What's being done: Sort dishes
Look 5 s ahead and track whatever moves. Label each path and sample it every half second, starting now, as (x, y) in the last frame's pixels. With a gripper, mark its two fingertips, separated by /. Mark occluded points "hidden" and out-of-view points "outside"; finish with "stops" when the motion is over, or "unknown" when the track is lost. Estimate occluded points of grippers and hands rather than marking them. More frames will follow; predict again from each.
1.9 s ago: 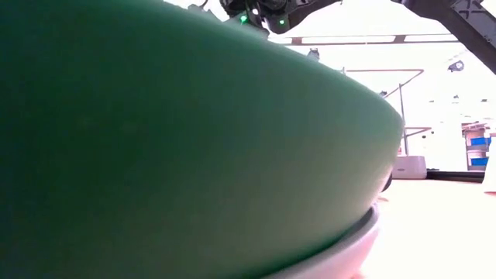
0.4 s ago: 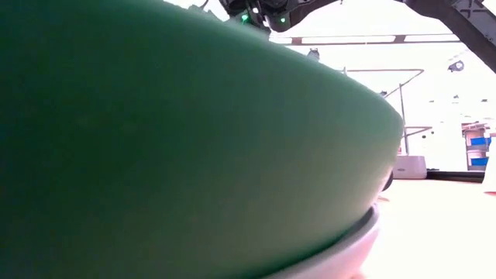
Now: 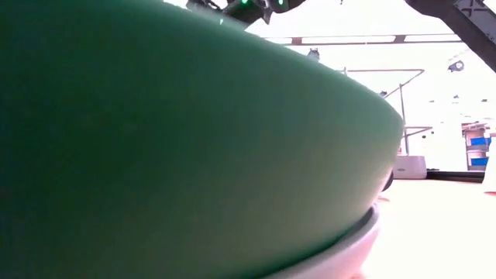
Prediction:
robot's right gripper: (176, 58)/(183, 59) (193, 73)/(197, 73) (180, 73)/(181, 73) (191, 54)/(192, 54) (191, 74)/(196, 75) (197, 67)/(201, 68) (241, 14)/(244, 21) outside/(311, 2) (364, 5)/(361, 45) (328, 71)/(332, 112) (289, 125)/(300, 160)

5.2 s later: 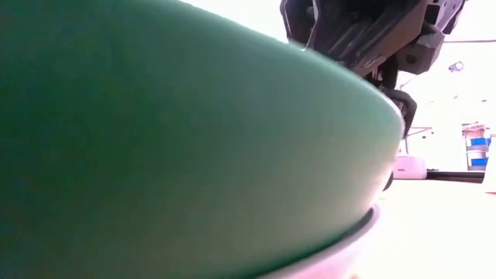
blue floral patterned plate: hidden hidden hidden hidden (149, 60) (168, 45) (208, 15) (219, 0) (203, 9) (185, 25) (168, 40)
green plate: (157, 146) (171, 135) (172, 141) (155, 159) stops
grey plate: (163, 252) (171, 254) (173, 254) (172, 248) (175, 248) stops
robot's right gripper: (288, 135)/(301, 166) (284, 162)/(299, 188) (219, 143)/(239, 175) (212, 138)/(214, 141) (219, 69)/(220, 69) (238, 51)/(238, 52) outside outside (227, 11)/(227, 12) (197, 28)/(197, 28) (194, 39)/(194, 39)

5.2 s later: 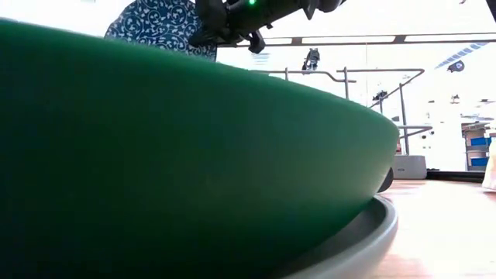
blue floral patterned plate: (160, 47) (155, 73) (152, 86) (149, 98) hidden hidden hidden hidden hidden hidden hidden
robot's right gripper: (194, 40)/(194, 40) (189, 61)/(190, 61) (185, 79)/(186, 80) (182, 84)/(183, 84) (178, 73)/(180, 73) (176, 72)/(185, 74) (185, 62)/(195, 64) (209, 64)/(219, 66) (247, 59)/(254, 64) (307, 37)/(308, 53) (344, 42)/(340, 65)

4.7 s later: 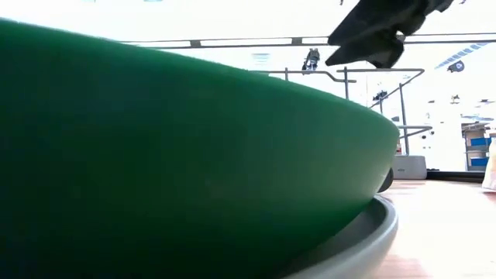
green plate: (155, 157) (155, 157) (155, 157) (158, 156) (172, 154) (186, 151) (281, 91) (377, 32) hidden (314, 0) (282, 0)
grey plate: (178, 248) (178, 248) (178, 248) (181, 248) (196, 246) (211, 245) (225, 241) (239, 238) (244, 236) stops
robot's right gripper: (329, 45)/(326, 64) (365, 38)/(357, 67) (395, 31)/(385, 69) (441, 116)/(437, 151) (347, 119)/(354, 159) (288, 164)/(300, 187) (288, 138)/(289, 139) (303, 64)/(303, 64) outside outside outside

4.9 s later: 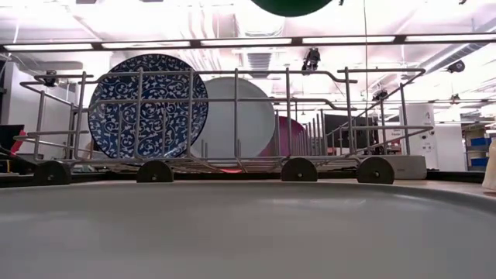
green plate: (291, 0) (246, 1) (213, 20) (191, 38) (225, 0) (276, 3) (298, 53) (305, 79) (306, 85) (307, 90) (308, 91)
robot's right gripper: outside outside (252, 12)/(252, 12) (231, 27)/(231, 27) outside outside (331, 40)/(331, 40) (327, 47)/(327, 47) (327, 52)/(327, 52) (328, 57)/(328, 57) (329, 59)/(329, 59)

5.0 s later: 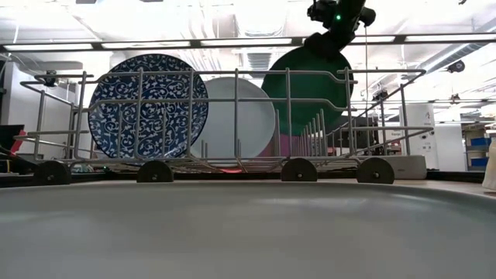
green plate: (308, 91) (303, 76) (300, 62) (297, 48) (277, 9) (248, 0) (246, 24) (252, 54) (258, 84) (260, 93) (261, 100)
robot's right gripper: (329, 59)/(329, 59) (327, 43)/(327, 43) (325, 19)/(325, 19) (323, 15)/(323, 15) outside outside (287, 3)/(287, 3) (293, 34)/(293, 34) (297, 55)/(297, 55) (298, 59)/(299, 59) (296, 64)/(299, 64)

